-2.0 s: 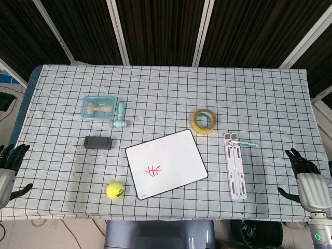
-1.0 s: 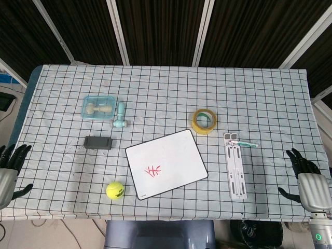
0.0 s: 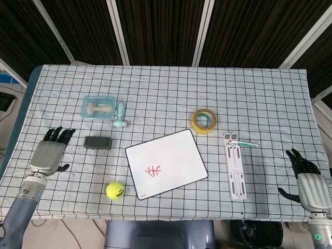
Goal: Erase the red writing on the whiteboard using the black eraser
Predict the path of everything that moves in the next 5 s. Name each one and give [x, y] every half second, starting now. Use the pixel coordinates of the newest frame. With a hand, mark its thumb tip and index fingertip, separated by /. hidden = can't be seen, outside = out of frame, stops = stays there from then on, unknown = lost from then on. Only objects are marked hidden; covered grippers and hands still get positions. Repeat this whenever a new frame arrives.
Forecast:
black eraser: [98, 143] [98, 143] [98, 143] [98, 142] [98, 142] [98, 142] [98, 142] [101, 142] [116, 146] [145, 156] [157, 161]
left robot hand: [68, 165]/[75, 130] [83, 153]/[91, 120] [90, 150]/[99, 122] [93, 149]/[102, 126] [95, 149]/[103, 129] [96, 149]/[104, 131] [95, 149]/[103, 131] [98, 149]/[105, 132] [112, 153]/[121, 136] [139, 163]/[152, 147] [151, 166]/[166, 152]

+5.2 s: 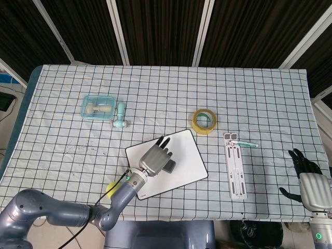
black eraser: [162, 162] [157, 164] [152, 169] [149, 173] [156, 167] [157, 158] [134, 150] [103, 145] [92, 146] stops
left robot hand: [156, 168]/[171, 154] [151, 169]/[166, 155] [146, 174]/[161, 161] [143, 177]/[159, 166] [149, 172]/[166, 161] [151, 164]/[167, 151] [129, 157]/[142, 141] [99, 153]/[109, 135] [88, 153]/[98, 135] [88, 156]/[101, 133] [87, 162]/[103, 132]

